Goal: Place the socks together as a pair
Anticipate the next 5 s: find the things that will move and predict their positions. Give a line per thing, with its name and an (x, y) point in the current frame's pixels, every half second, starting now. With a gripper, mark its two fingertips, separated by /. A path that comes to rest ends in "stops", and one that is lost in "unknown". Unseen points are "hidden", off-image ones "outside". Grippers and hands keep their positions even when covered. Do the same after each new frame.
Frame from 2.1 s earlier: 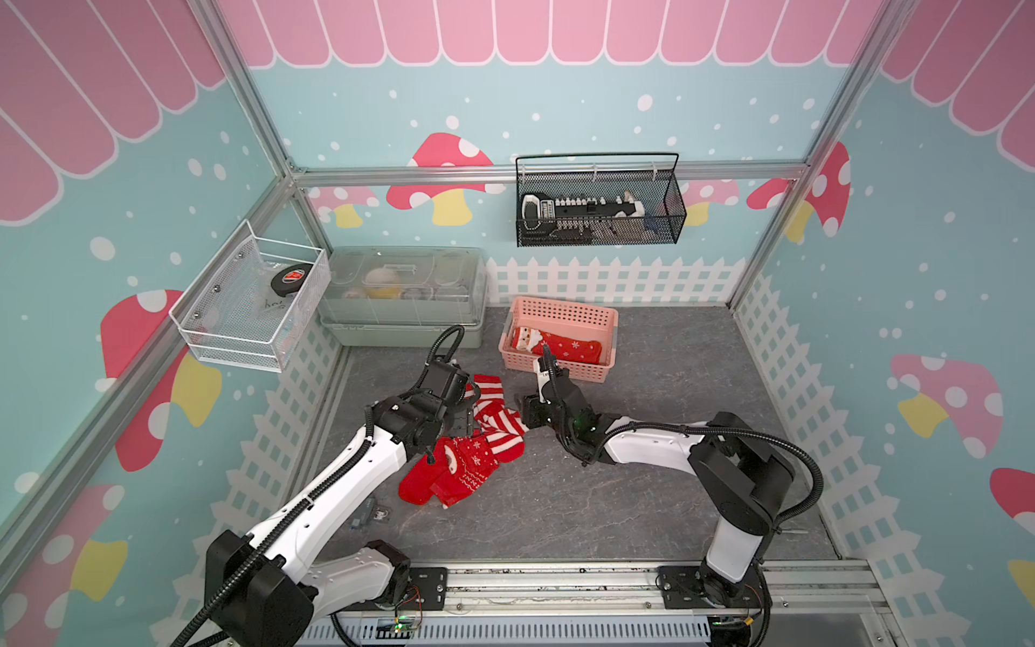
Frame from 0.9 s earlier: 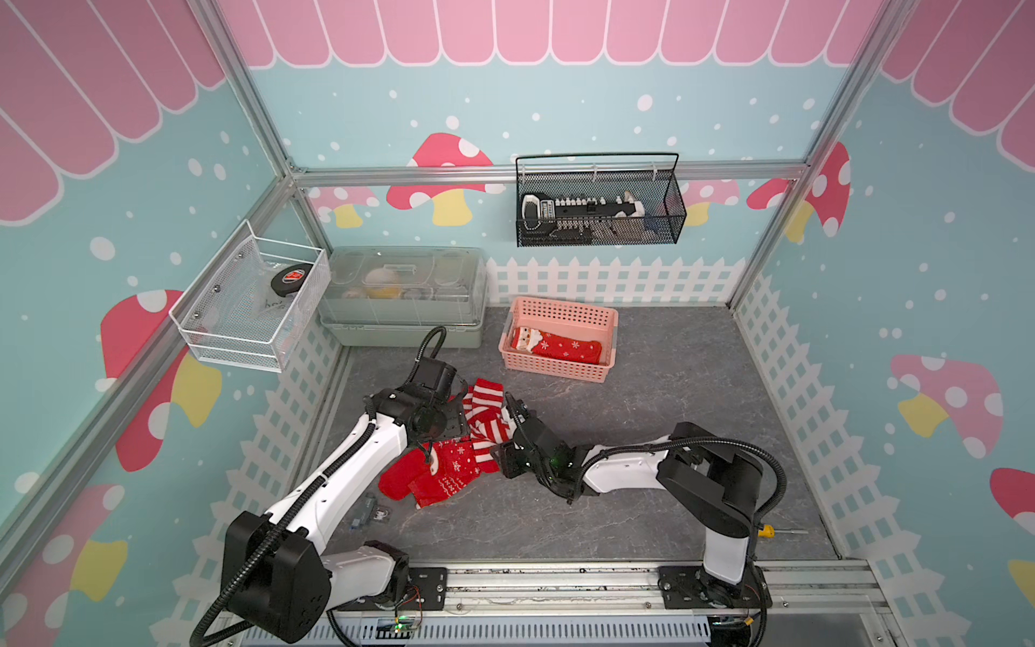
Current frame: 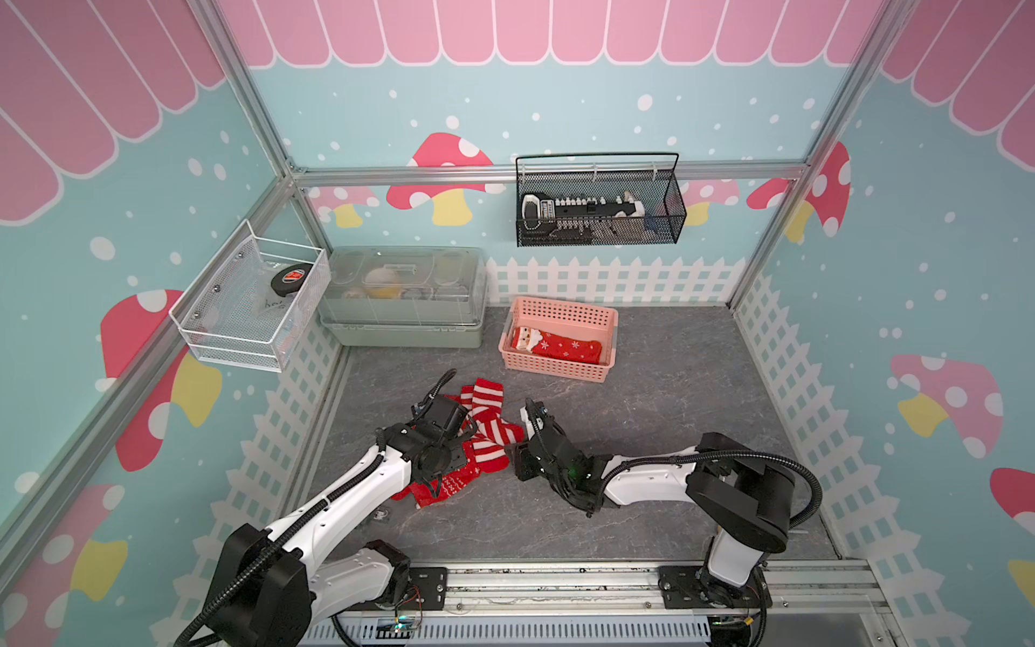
red snowflake bear sock: (445, 466) (443, 464) (443, 459) (451, 435) (476, 438) (542, 469) (577, 477) stops
robot's left gripper: (437, 465)/(456, 456) (452, 461)/(457, 458) (456, 444)/(456, 444) (441, 409)/(441, 409) (449, 407)/(449, 407) (558, 450)/(558, 450) (610, 441)/(633, 448) (521, 413)/(552, 411) (453, 448)/(483, 436) (424, 468)/(455, 450) (411, 482)/(439, 461)
robot's right gripper: (507, 447)/(523, 445) (513, 445)/(529, 443) (526, 435)/(543, 434) (546, 427)/(563, 426) (579, 426)/(597, 425) (608, 427)/(627, 428) (650, 428)/(670, 433) (629, 435)/(651, 437) (556, 464)/(565, 463) (530, 469)/(537, 469) (524, 453)/(532, 453)

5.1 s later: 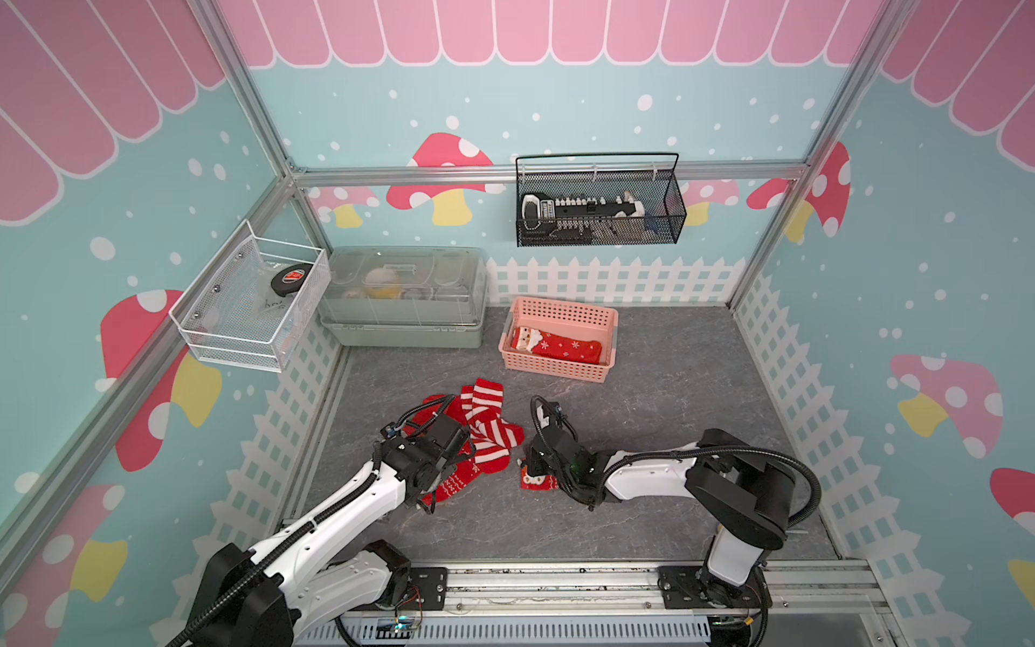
red snowflake bear sock: (451, 474) (451, 474) (451, 474) (457, 468) (453, 463) (438, 429) (445, 398) (461, 401) (474, 403) (509, 410) (562, 418)
robot's left gripper: (409, 486)/(437, 464) (411, 494)/(435, 470) (416, 498)/(438, 476) (430, 485)/(437, 478) (437, 459)/(437, 459) (438, 399)/(438, 399) (440, 375)/(440, 375) (463, 382)/(463, 382) (469, 384)/(469, 384) (453, 377)/(470, 364) (484, 393)/(505, 406)
robot's right gripper: (526, 447)/(534, 447) (546, 439)/(556, 439) (557, 438)/(568, 438) (562, 436)/(573, 437) (563, 439)/(575, 439) (538, 435)/(555, 426) (492, 436)/(517, 412) (474, 419)/(504, 389) (481, 402)/(489, 394) (510, 404)/(510, 404) (558, 407)/(558, 407)

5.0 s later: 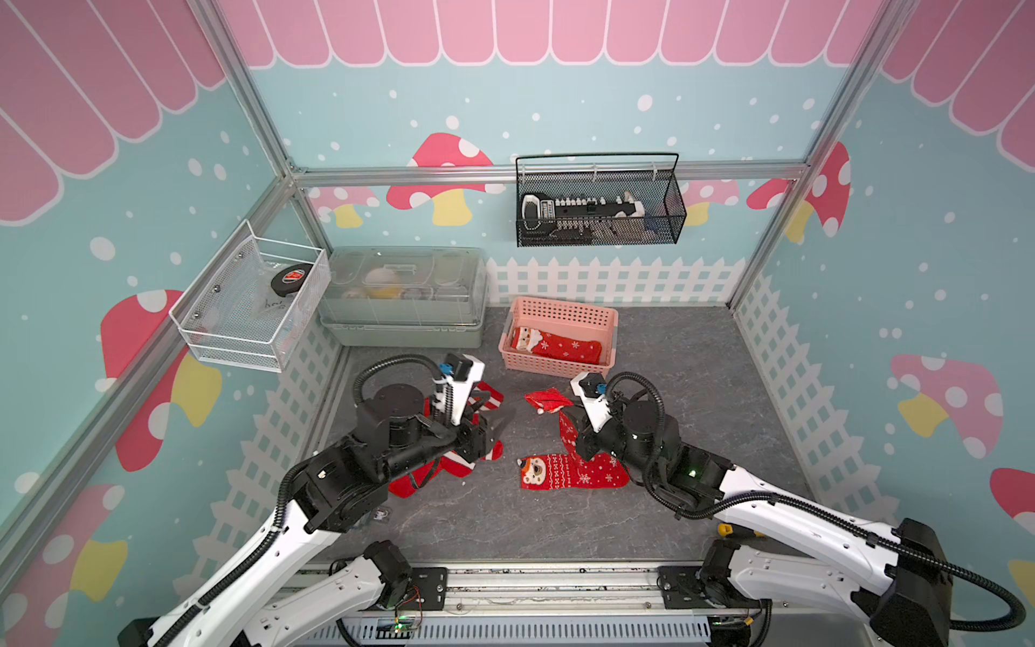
red snowflake bear sock: (566, 419) (577, 431) (583, 439) (587, 446) (588, 448) (589, 451) (579, 409) (538, 403) (548, 400) (566, 400) (550, 410)
robot's left gripper: (491, 397)/(512, 412) (549, 424)/(557, 463) (556, 409)/(563, 444) (565, 421)/(567, 450) (573, 436)/(574, 446) (580, 435)/(580, 435) (553, 391)/(553, 391) (506, 380)/(506, 380) (534, 381)/(534, 381) (584, 381)/(584, 381) (515, 409)/(515, 409)
robot's right gripper: (561, 407)/(561, 407) (581, 431)/(581, 430) (588, 433)/(588, 433) (587, 435)/(587, 435) (582, 439)/(582, 439) (592, 429)/(614, 417) (607, 424)/(637, 418) (612, 423)/(645, 419) (614, 422)/(647, 418) (619, 417)/(653, 415) (612, 427)/(644, 422)

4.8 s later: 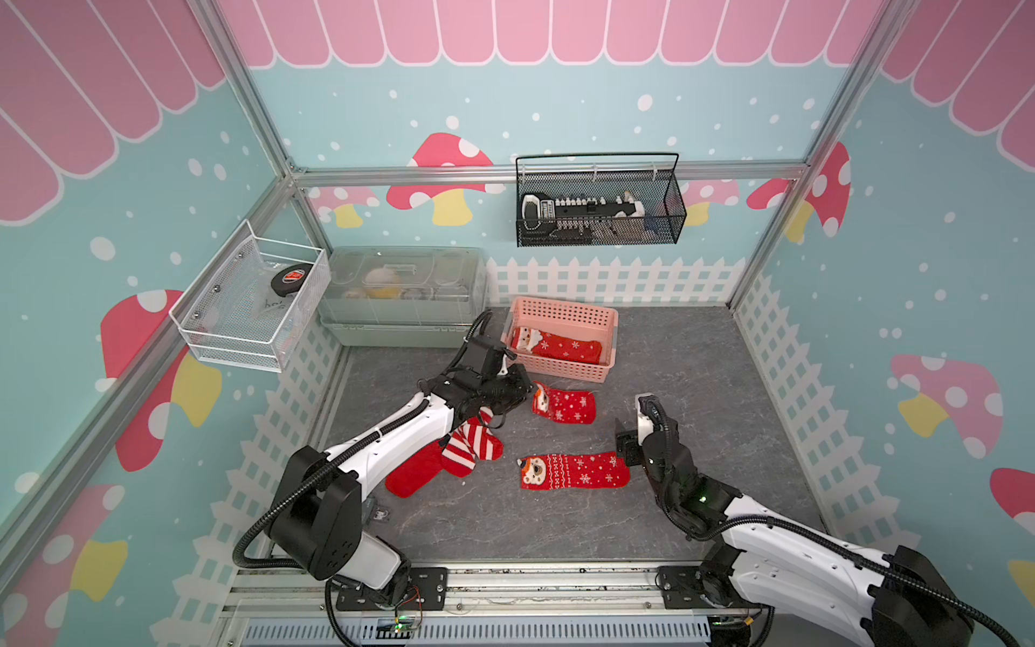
red snowflake bear sock: (563, 404) (535, 417) (518, 424) (516, 424) (516, 424) (521, 423) (530, 423) (540, 428) (552, 443) (564, 458) (571, 467)
robot's left gripper: (536, 388)/(536, 388) (494, 416)/(495, 416) (460, 427)/(477, 421) (458, 441)/(475, 433) (470, 442)/(482, 434) (475, 441)/(482, 437) (478, 427)/(478, 426) (515, 445)/(515, 445) (527, 470)/(527, 470) stops
robot's right gripper: (617, 419)/(651, 416) (599, 423)/(627, 418) (558, 409)/(573, 406) (549, 403)/(563, 403) (549, 409)/(562, 409) (549, 408)/(555, 408) (554, 401)/(554, 401) (600, 424)/(600, 424) (625, 454)/(626, 454) stops

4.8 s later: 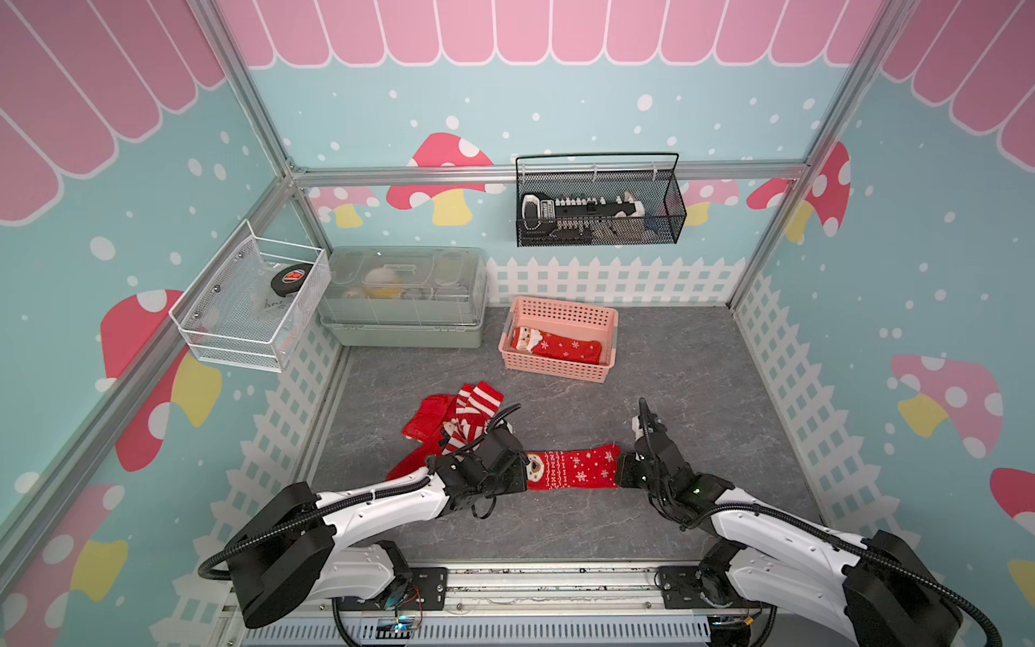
red snowflake bear sock: (574, 471) (574, 471) (574, 471) (574, 471) (576, 471) (579, 472) (579, 461) (576, 399) (569, 360) (564, 338) (562, 340)
red snowflake bear sock: (571, 467) (571, 467) (572, 468) (573, 469) (576, 470) (579, 471) (579, 459) (576, 398) (569, 358) (564, 335) (562, 337)
robot's left gripper: (524, 473)/(524, 473) (526, 475)/(526, 475) (519, 479)/(534, 477) (512, 476)/(533, 473) (524, 473)/(542, 469) (533, 477)/(534, 477) (531, 466)/(532, 466) (531, 397)/(531, 397) (524, 333)/(524, 333) stops
robot's right gripper: (618, 458)/(618, 458) (619, 457)/(619, 457) (619, 460)/(629, 463) (615, 466)/(638, 472) (612, 464)/(628, 468) (624, 472)/(625, 473) (623, 463)/(623, 463) (618, 398)/(619, 398) (602, 337)/(602, 337) stops

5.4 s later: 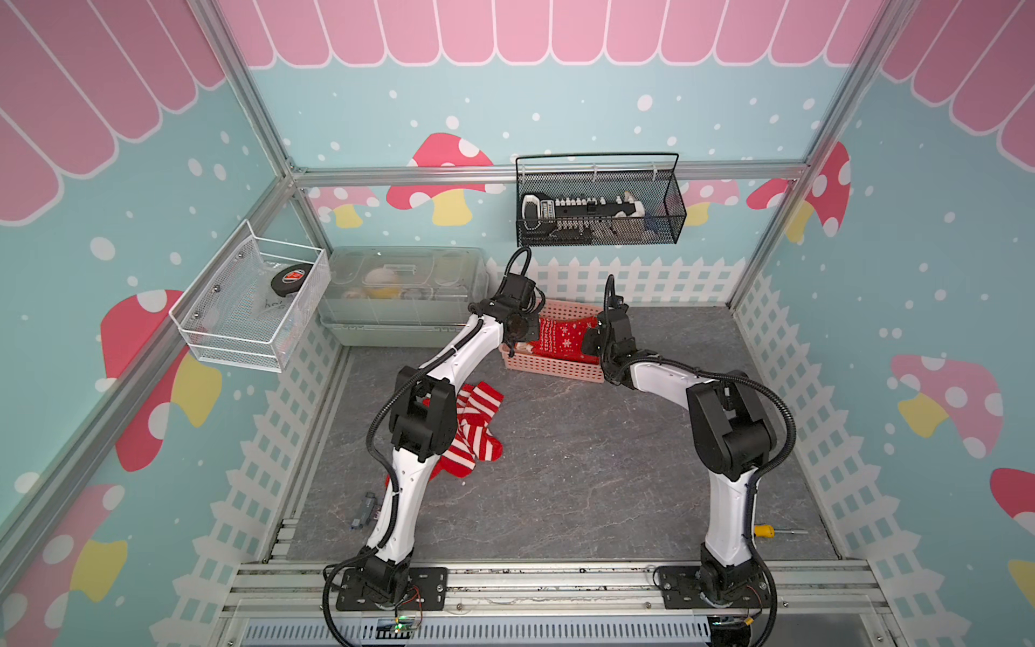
red and white striped sock: (480, 421) (480, 421) (480, 421) (480, 421) (480, 421) (480, 421) (480, 421) (492, 415) (509, 414) (516, 425) (582, 429)
robot's left gripper: (525, 330)/(525, 330) (524, 324)/(543, 324) (518, 322)/(541, 321) (469, 410)/(491, 404) (447, 463)/(465, 450) (442, 462)/(459, 448) (440, 461)/(457, 448) (441, 463)/(457, 450) (446, 463)/(462, 450) stops
robot's right gripper: (594, 332)/(594, 332) (586, 331)/(600, 335) (610, 343)/(624, 347) (615, 386)/(631, 389) (568, 425)/(584, 424) (504, 430)/(519, 428) (486, 441)/(503, 437) (498, 445)/(498, 444) (544, 407)/(544, 407) (526, 408)/(527, 408) (617, 418)/(617, 418)

